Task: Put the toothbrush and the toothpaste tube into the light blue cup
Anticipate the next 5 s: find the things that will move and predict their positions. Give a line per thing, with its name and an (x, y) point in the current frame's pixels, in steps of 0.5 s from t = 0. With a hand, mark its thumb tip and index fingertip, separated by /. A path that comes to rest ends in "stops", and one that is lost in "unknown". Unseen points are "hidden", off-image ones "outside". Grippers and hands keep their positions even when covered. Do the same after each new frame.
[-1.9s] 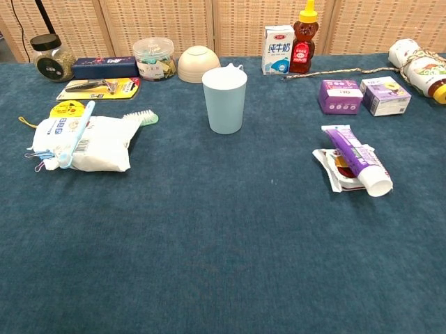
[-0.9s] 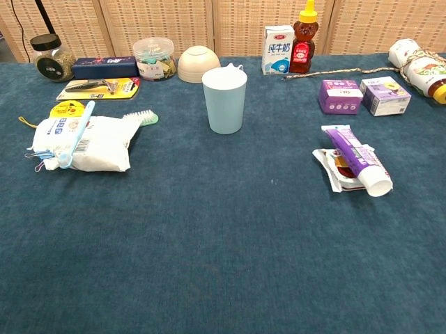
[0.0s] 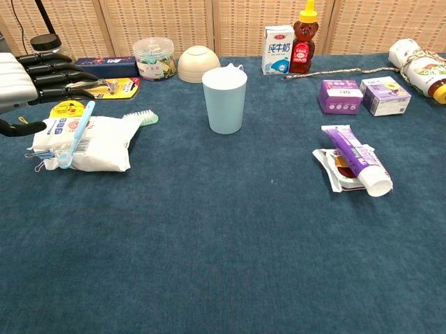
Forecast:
light blue toothbrush: (78, 135) (78, 135) (78, 135) (78, 135) (77, 136) (72, 127) (76, 97) (112, 43) (169, 21) (230, 26) (239, 40)
left robot hand: (45, 126)/(93, 97) (38, 131)/(72, 112) (48, 134)/(76, 117) (60, 136)/(83, 123) (70, 138)/(85, 130) (67, 129)/(79, 123) (62, 106)/(85, 93) (106, 54)/(120, 41) (173, 30)/(175, 21) (232, 33)/(233, 25) (242, 50)/(245, 43)

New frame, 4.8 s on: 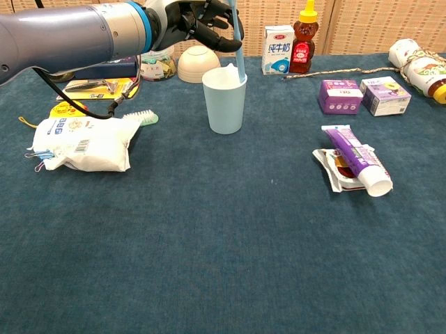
light blue toothbrush: (237, 33) (240, 51) (236, 71) stops
purple toothpaste tube: (358, 159) (358, 159) (358, 159) (358, 159) (358, 159) (358, 159) (358, 159) (362, 161) (368, 153) (357, 115) (345, 34)
white snack packet with red and orange print: (352, 168) (352, 168) (352, 168) (352, 168) (352, 168) (352, 168) (352, 168) (357, 169) (372, 168) stops
left robot hand: (240, 45)/(242, 38) (242, 48)/(243, 40) (237, 25)/(224, 8) outside outside outside outside outside outside outside outside
right robot hand: outside outside outside outside outside (445, 153)/(360, 129) (418, 167)/(325, 148) (406, 177)/(339, 166) (396, 172)/(366, 158) (374, 134)/(357, 109) (362, 58)/(350, 27)

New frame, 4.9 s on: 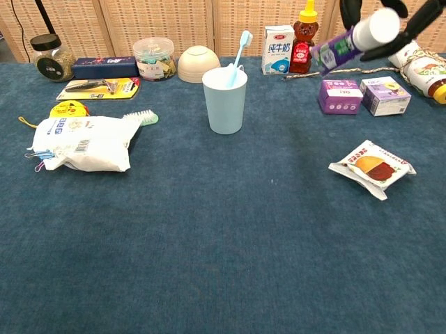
purple toothpaste tube: (354, 42) (310, 1) (256, 1) (242, 14) (239, 31) (238, 42) (241, 56) (241, 67) (238, 72) (242, 61) (238, 61)
right robot hand: (362, 58)/(350, 27) outside outside (238, 0)/(247, 0) (234, 6)/(241, 0) (231, 19)/(239, 12) (232, 42)/(241, 32) (234, 52)/(243, 40) (239, 48)/(237, 40) (249, 30)/(240, 24) (252, 23)/(241, 16)

